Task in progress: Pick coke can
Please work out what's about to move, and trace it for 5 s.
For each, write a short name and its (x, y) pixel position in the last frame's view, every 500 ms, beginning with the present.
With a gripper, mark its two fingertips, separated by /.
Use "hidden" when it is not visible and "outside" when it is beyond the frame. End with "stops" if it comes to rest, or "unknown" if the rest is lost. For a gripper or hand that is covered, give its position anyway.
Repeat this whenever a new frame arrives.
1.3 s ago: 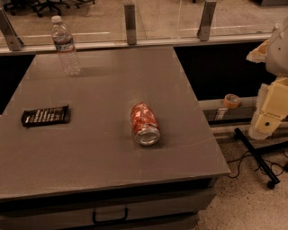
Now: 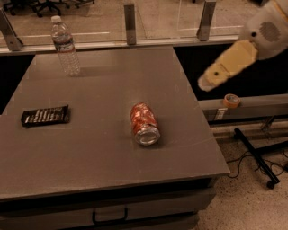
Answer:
red coke can: (145, 124) (145, 124) (145, 124) (145, 124) (145, 124) (145, 124) (145, 124) (145, 124) (145, 124) (145, 124) (143, 117)
robot gripper: (202, 86)/(244, 56) (181, 76)/(231, 61) (160, 66)/(217, 66) (147, 86)/(207, 82) (132, 105)/(198, 97) (121, 109)/(190, 104) (109, 113)/(182, 111) (107, 117)/(179, 111) (115, 121)/(171, 112) (125, 122)/(160, 114) (127, 114)/(155, 105)

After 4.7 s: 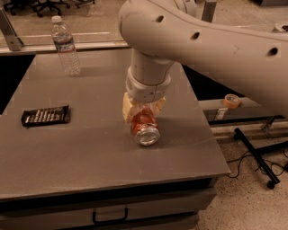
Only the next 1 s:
red coke can: (145, 124) (138, 114) (124, 102)
robot gripper: (128, 122)/(157, 115) (123, 109)/(151, 100) (112, 97)/(138, 87)

